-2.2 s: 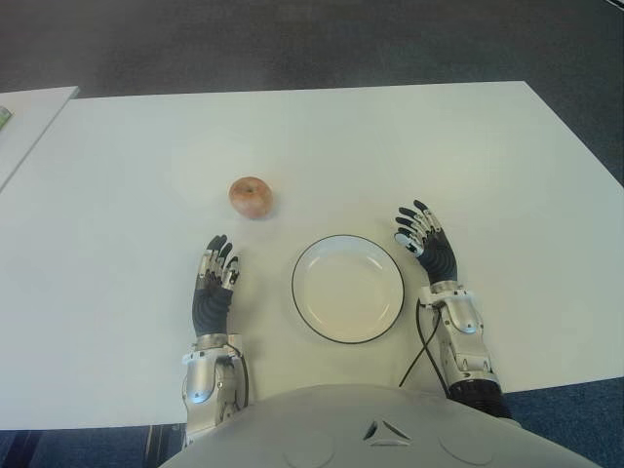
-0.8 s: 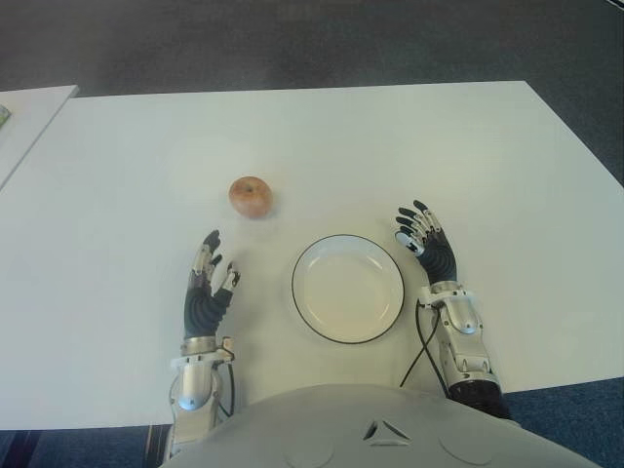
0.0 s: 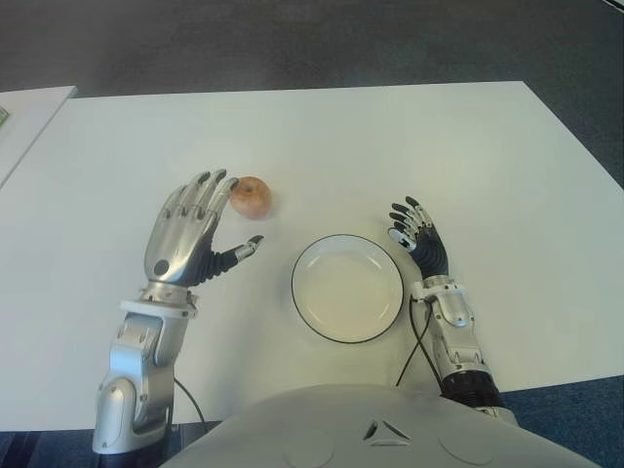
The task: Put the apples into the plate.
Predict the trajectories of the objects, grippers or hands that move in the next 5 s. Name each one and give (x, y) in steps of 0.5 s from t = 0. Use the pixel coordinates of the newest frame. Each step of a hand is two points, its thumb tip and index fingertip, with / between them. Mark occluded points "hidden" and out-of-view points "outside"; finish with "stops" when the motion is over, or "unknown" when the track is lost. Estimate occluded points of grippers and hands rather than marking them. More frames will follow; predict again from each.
red-yellow apple: (251, 197) (251, 197) (251, 197) (251, 197) (251, 197) (253, 196) (254, 194) (253, 190) (251, 185) (253, 185) (257, 185)
left robot hand: (261, 237)/(237, 180) (264, 223)/(255, 163) (265, 221)/(262, 166) (264, 222)/(264, 171) (264, 223)/(265, 175) (262, 220)/(264, 174) (260, 216)/(261, 169) (256, 213)/(253, 164) (254, 209)/(248, 161) (256, 208)/(248, 162) (260, 208)/(252, 163)
right robot hand: (389, 230)/(407, 197) (382, 224)/(399, 192) (379, 220)/(395, 190) (378, 219)/(395, 188) (378, 218)/(395, 187) (377, 217)/(395, 186) (377, 218)/(395, 186) (377, 219)/(395, 187) stops

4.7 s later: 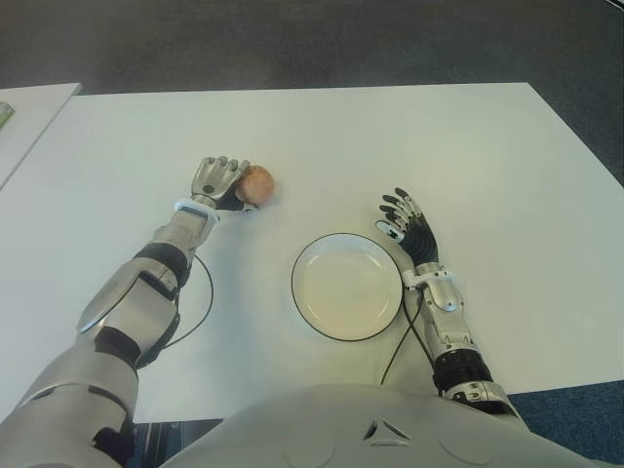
red-yellow apple: (254, 185) (259, 186) (264, 186) (266, 186) (267, 187) (268, 187) (270, 188) (271, 186) (278, 191) (294, 196) (307, 204)
left robot hand: (257, 208)/(249, 163) (262, 208)/(254, 163) (266, 208)/(259, 164) (268, 209)/(261, 164) (269, 209)/(262, 164) (270, 210)/(263, 165) (271, 210)/(264, 165) (274, 206)/(262, 166) (283, 212)/(262, 177) (288, 214)/(269, 183) (289, 214)/(275, 185)

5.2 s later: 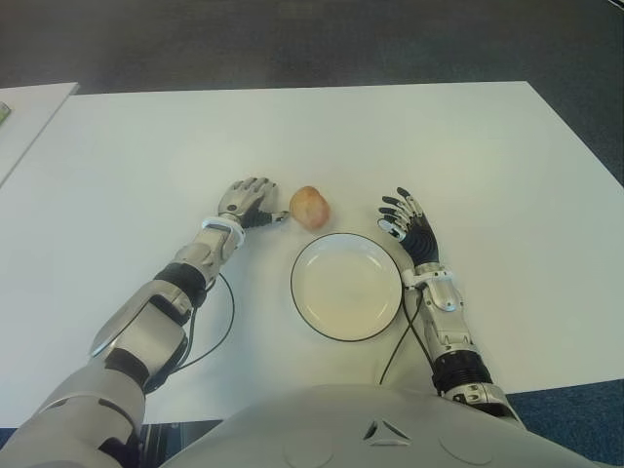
red-yellow apple: (310, 208) (303, 205) (305, 199) (305, 202) (303, 205) (303, 201) (302, 197) (294, 201) (281, 209) (280, 215) (281, 218)
left robot hand: (289, 214)/(276, 185) (286, 217)/(277, 185) (289, 214)/(277, 185) (288, 215)/(277, 185) (287, 216)/(278, 184) (274, 206)/(265, 173) (248, 195)/(240, 158) (237, 197)/(229, 158) (238, 189)/(230, 148) (256, 181)/(247, 140) (277, 177)/(268, 136)

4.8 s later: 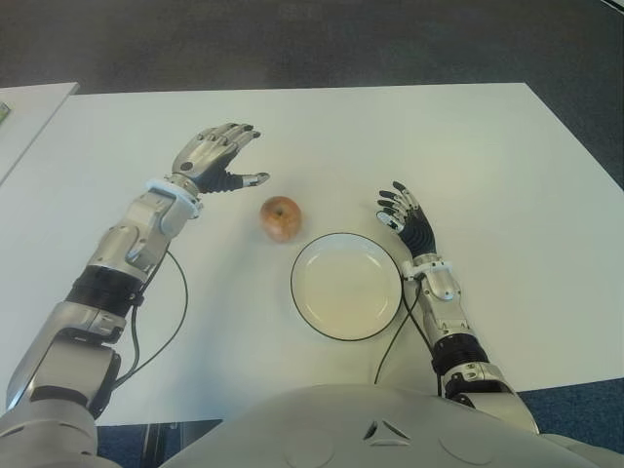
left robot hand: (269, 175)/(260, 135) (288, 180)/(280, 138) (303, 191)/(296, 150) (309, 203)/(303, 163) (316, 214)/(311, 177) (317, 222)/(312, 185) (317, 227)/(311, 190) (316, 229)/(311, 191) (313, 228)/(307, 190) (310, 229)/(306, 189) (302, 229)/(297, 186)

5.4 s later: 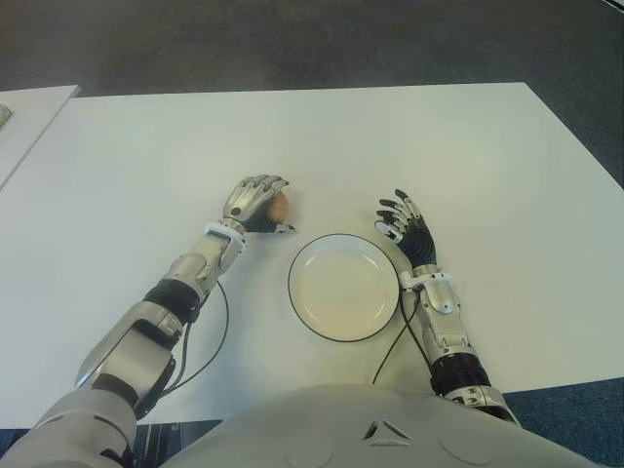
red-yellow apple: (269, 207) (267, 203) (264, 203) (262, 204) (261, 205) (259, 184) (265, 182) (277, 187) (331, 233) (346, 257) (346, 270)
left robot hand: (294, 229)/(289, 183) (293, 225)/(284, 188) (292, 226)/(282, 190) (291, 226)/(281, 191) (291, 226)/(279, 192) (291, 209)/(277, 170) (298, 211)/(286, 166) (311, 215)/(300, 170) (363, 266)/(354, 215) (370, 294)/(372, 239) (368, 306)/(373, 252)

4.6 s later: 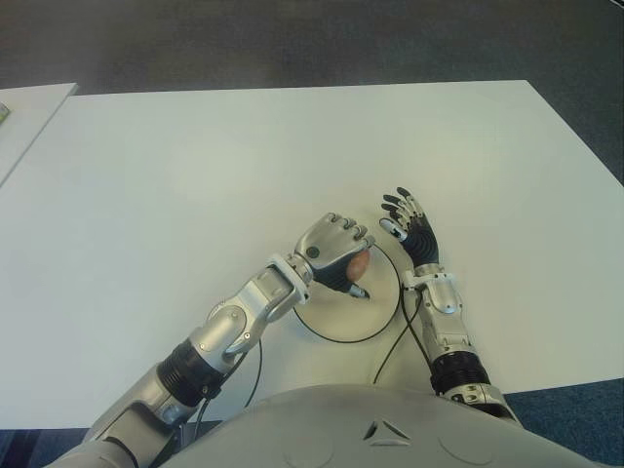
red-yellow apple: (346, 260) (345, 272) (348, 278) (354, 279) (351, 282) (350, 283) stops
left robot hand: (369, 297)/(373, 243) (368, 309)/(373, 254) (373, 314)/(375, 259) (381, 315)/(380, 259) (386, 318)/(377, 262) (390, 316)/(388, 247) (391, 315)/(391, 242) (380, 299)/(373, 225) (311, 237)/(280, 196) (238, 247)/(217, 220) (242, 251)/(223, 220)

